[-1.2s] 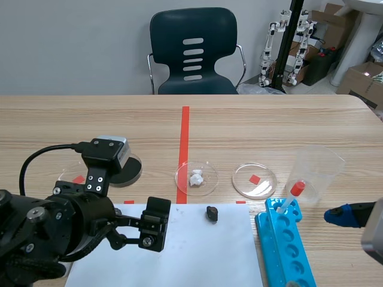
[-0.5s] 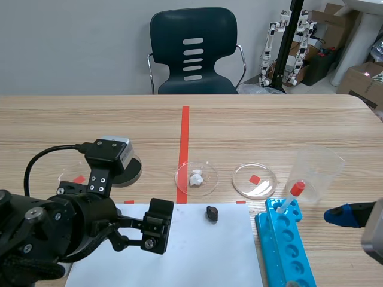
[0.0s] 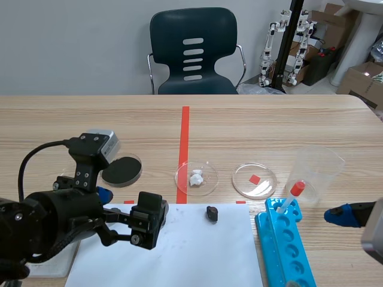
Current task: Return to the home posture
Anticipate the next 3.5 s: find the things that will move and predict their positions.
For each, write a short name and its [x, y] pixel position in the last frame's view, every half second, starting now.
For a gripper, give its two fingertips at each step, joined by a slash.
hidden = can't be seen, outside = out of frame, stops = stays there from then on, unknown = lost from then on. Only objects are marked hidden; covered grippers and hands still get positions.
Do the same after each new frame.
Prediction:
robot's left gripper: [111, 197]/[159, 204] [70, 193]/[122, 199] [17, 190]/[81, 207] [15, 203]/[82, 223] stops

